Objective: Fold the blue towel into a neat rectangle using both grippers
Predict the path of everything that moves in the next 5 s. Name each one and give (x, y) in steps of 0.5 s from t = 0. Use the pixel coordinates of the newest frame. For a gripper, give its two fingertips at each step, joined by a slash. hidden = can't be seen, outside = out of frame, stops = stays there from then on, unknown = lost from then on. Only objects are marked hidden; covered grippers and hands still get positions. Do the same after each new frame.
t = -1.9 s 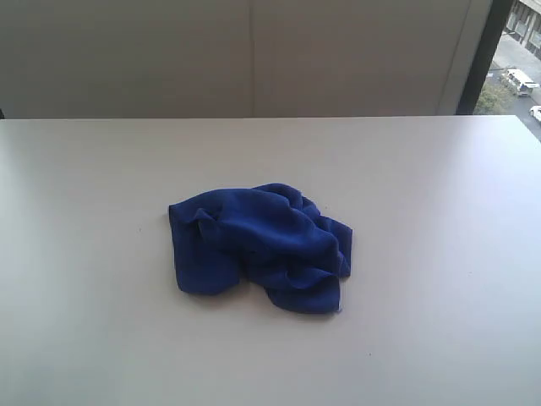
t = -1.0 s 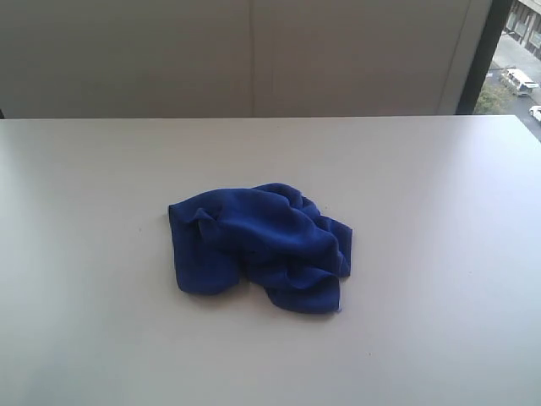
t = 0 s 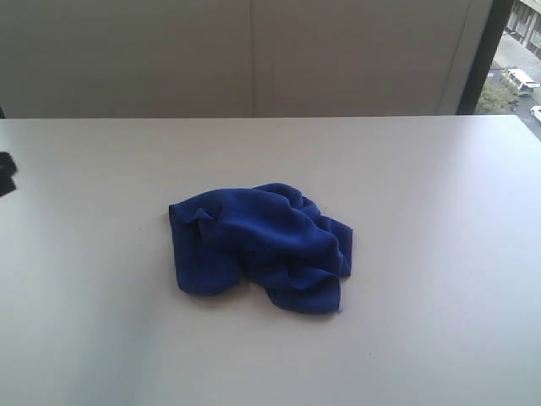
blue towel: (260, 245) (260, 245) (260, 245) (260, 245) (260, 245) (260, 245) (260, 245) (263, 245) (252, 241) (224, 233) (190, 225)
robot's left gripper: outside (127, 270)/(134, 266) (156, 269)/(175, 259) (160, 276)/(184, 259) (168, 278)/(198, 257) (171, 282)/(201, 259) (175, 283)/(202, 261) (194, 278)/(211, 260) (175, 229)/(178, 227) (116, 117)/(119, 116) (103, 95)/(106, 96)

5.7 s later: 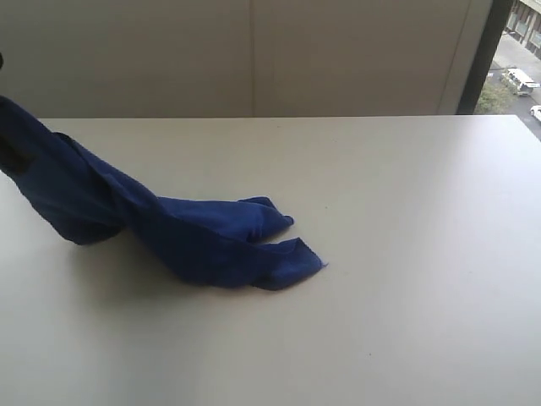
blue towel: (145, 215) (162, 223) (180, 244) (187, 256) (186, 262) (189, 261) (191, 261) (191, 261) (208, 264) (248, 226) (251, 225)
robot's left gripper: outside (57, 111)/(61, 114) (94, 228)/(96, 232) (71, 288)/(73, 293) (84, 294)/(86, 299) (97, 300)/(99, 305) (107, 298)/(110, 302) (108, 298)/(110, 302) (86, 288)/(89, 292) outside outside
robot's right gripper: outside (509, 274)/(509, 274) (366, 269)/(368, 266) (316, 232)/(325, 204) (304, 211)/(304, 210) (315, 234)/(312, 226) (306, 235)/(294, 215) (286, 245)/(272, 223) (336, 199)/(336, 198) (459, 87)/(459, 86) (519, 95)/(520, 94)

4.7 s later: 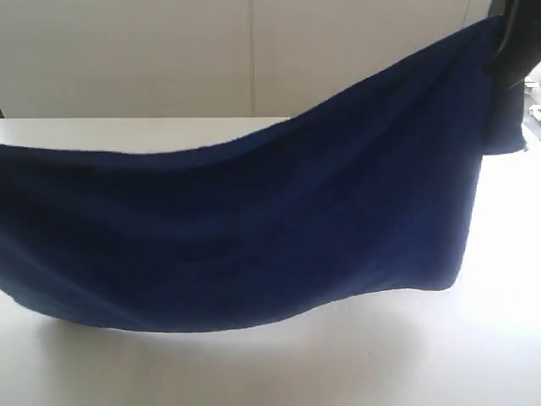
blue towel: (264, 211) (244, 243) (252, 236) (275, 277) (258, 309) (244, 279) (226, 279) (219, 285) (219, 280) (218, 281) (216, 286)
robot's left gripper: outside outside outside outside outside outside (21, 203)/(24, 206) (10, 184)/(43, 204) (19, 170)/(57, 184) (139, 201)/(152, 207) (192, 273)/(194, 274)
robot's right gripper: (509, 38)/(510, 37) (505, 147)/(506, 146) outside outside outside (486, 167)/(487, 167) (422, 176)/(423, 176) (385, 183)/(401, 173) (378, 138)/(414, 116) (385, 159)/(429, 131) (402, 176)/(442, 156)

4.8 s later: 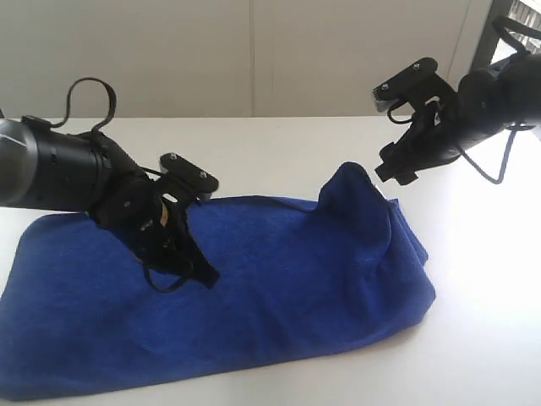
blue towel: (216, 286) (216, 286) (203, 287) (182, 290) (177, 290) (173, 291) (173, 291) (173, 291) (173, 291) (191, 294) (200, 296)
robot's left gripper: (177, 256)/(179, 257) (187, 280)/(189, 282) (173, 293)/(175, 295) (74, 301)/(76, 303) (83, 265)/(86, 267) (102, 293)/(104, 295) (107, 290)/(109, 292) (106, 300)/(108, 302) (109, 315)/(111, 317) stops
robot's right gripper: (390, 170)/(435, 143) (427, 184)/(452, 172) (445, 198)/(446, 197) (417, 225)/(417, 225) (388, 263)/(414, 251) (384, 291)/(408, 283) (384, 289)/(410, 288) (371, 287)/(396, 287) (383, 281)/(385, 281) (444, 257)/(445, 257) (435, 240)/(463, 232)

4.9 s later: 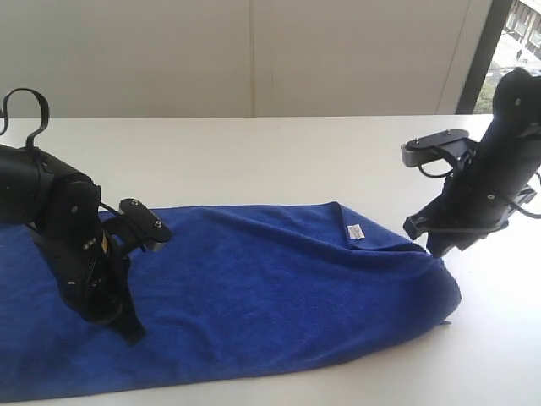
blue towel: (200, 296) (200, 296) (200, 296) (200, 296) (194, 296) (185, 297) (176, 298) (173, 298) (170, 299) stops
robot's right gripper: (432, 259)/(456, 251) (441, 304)/(441, 304) (415, 294)/(415, 294) (393, 256)/(394, 256) (429, 290)/(470, 278) (400, 300)/(438, 297) (321, 263)/(346, 267) (230, 301)/(263, 287) (238, 311)/(267, 283) (292, 303)/(311, 267) (279, 368)/(298, 330)

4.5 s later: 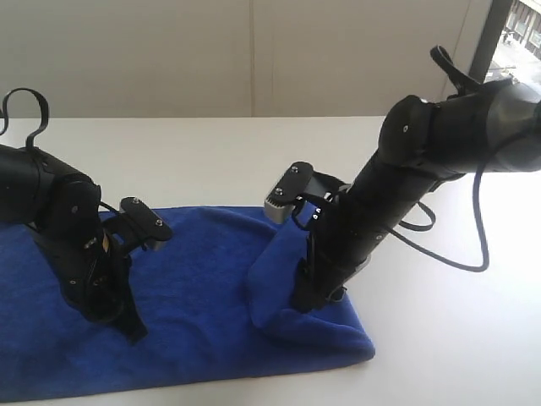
blue towel: (167, 299) (167, 299) (166, 299) (166, 299) (166, 299) (166, 299) (181, 291) (206, 303) (211, 306) stops
robot's right gripper: (292, 303)/(311, 267) (279, 368)/(298, 330) outside/(271, 384) (282, 337)/(297, 301) (276, 350)/(290, 319) (290, 319)/(290, 318) (415, 292)/(416, 291) (484, 334)/(485, 333) (501, 338)/(537, 307) (341, 280)/(343, 280) (341, 275)/(341, 275)

